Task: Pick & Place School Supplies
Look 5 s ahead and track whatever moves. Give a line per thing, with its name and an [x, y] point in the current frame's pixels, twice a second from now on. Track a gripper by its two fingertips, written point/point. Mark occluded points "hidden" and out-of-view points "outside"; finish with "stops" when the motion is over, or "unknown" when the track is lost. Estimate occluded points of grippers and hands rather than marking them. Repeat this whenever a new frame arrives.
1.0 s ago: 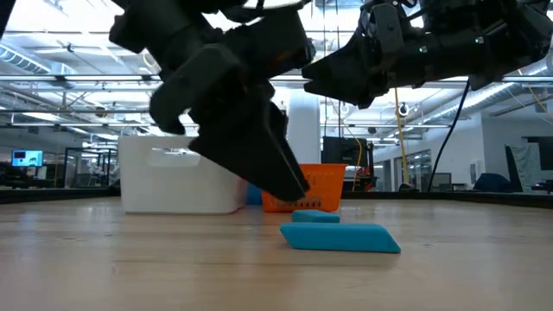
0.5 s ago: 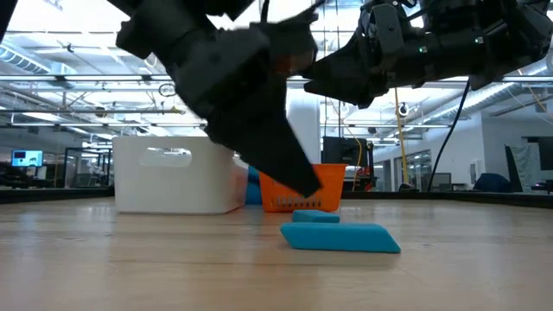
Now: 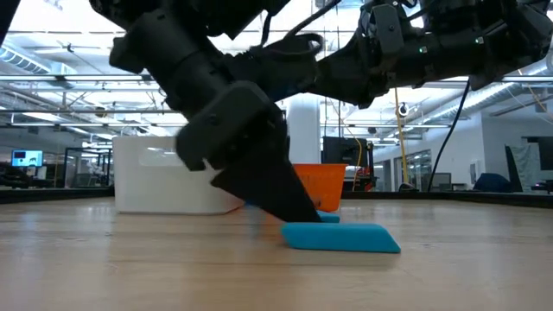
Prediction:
teal eraser with black lettering: [315, 218] [318, 218] [321, 215] [325, 211] [324, 210] [308, 173] [292, 136] hidden hidden hidden hidden
robot's left gripper: [314, 211]/[318, 228] [314, 217]/[322, 233] [314, 223]/[317, 233] [313, 226]/[314, 231] [316, 222]/[317, 223] [323, 154]/[324, 154] [298, 116]/[298, 116] [296, 141]/[298, 141] [297, 141]/[300, 141] [292, 96]/[294, 92] [285, 75]/[268, 68]
robot's right gripper: [302, 75]/[304, 88] [302, 75]/[304, 88] [302, 75]/[304, 88] [302, 75]/[304, 88] [302, 75]/[304, 88] [302, 73]/[304, 87] [306, 50]/[308, 65] [313, 49]/[314, 65] stops

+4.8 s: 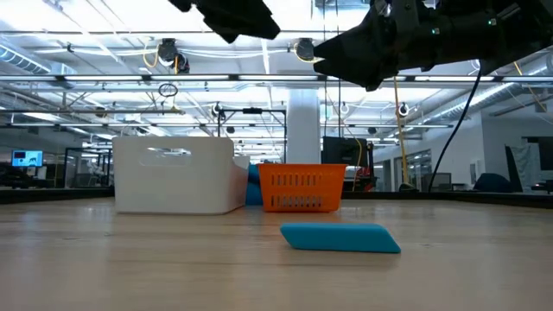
teal beveled eraser: [340, 238] [340, 238] [340, 238] [322, 189] [304, 141] [289, 103] hidden hidden hidden hidden hidden
robot's left gripper: [279, 33]/[271, 19] [317, 152]/[285, 147] [329, 224]/[318, 240] [319, 248]/[314, 255] [311, 121]/[308, 121] [282, 114]/[283, 114] [293, 165]/[296, 165] [281, 158]/[290, 157] outside [136, 61]/[108, 36] [127, 81]/[103, 63]
robot's right gripper: [314, 53]/[314, 68] [314, 52]/[314, 68] [314, 54]/[314, 69] [314, 54]/[314, 69] [314, 51]/[314, 67] [313, 47]/[314, 64] [314, 45]/[314, 62] [314, 45]/[314, 64] [351, 32]/[347, 53] [449, 44]/[424, 64] [479, 45]/[447, 65]

